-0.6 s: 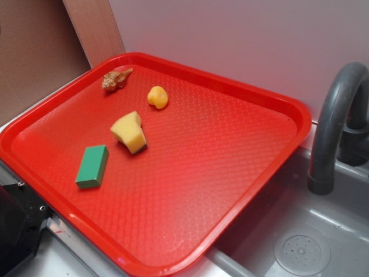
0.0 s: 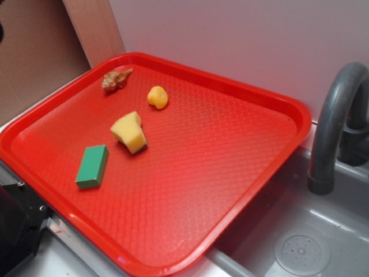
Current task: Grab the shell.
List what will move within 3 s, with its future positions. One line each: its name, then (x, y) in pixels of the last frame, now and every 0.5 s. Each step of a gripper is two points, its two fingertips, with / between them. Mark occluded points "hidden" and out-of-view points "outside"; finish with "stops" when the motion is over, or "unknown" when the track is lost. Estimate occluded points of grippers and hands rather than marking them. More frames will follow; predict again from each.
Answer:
robot's right gripper: outside (11, 19)/(38, 26) (38, 32)/(71, 36) (61, 58)/(95, 63) (98, 74)/(130, 76) (103, 81)/(133, 85) (107, 74)/(131, 79)

